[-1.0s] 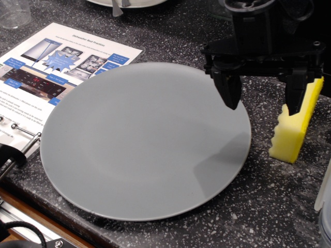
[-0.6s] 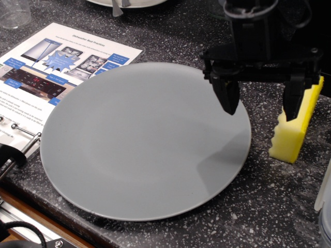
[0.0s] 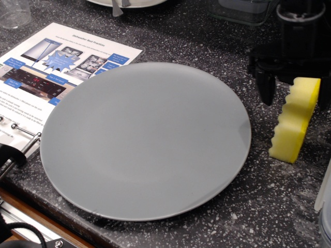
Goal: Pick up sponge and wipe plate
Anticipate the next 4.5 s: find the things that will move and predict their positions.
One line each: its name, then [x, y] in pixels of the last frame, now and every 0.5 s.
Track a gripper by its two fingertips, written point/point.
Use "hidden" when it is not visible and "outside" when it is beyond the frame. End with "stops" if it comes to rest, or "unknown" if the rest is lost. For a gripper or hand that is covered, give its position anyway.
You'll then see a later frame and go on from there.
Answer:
yellow sponge: [296, 120] [296, 120] [298, 118] [260, 101] [204, 102] [177, 118] [157, 106] [130, 89] [93, 67] [95, 80]
black robot gripper: [268, 104]/[323, 110] [274, 112]/[326, 119] [286, 112]/[314, 117] [252, 92]/[271, 95] [197, 92]/[210, 95] [167, 113]/[179, 116] [144, 101]/[156, 104] [114, 85]/[126, 88] [80, 61]/[91, 64] [81, 77]/[92, 79]

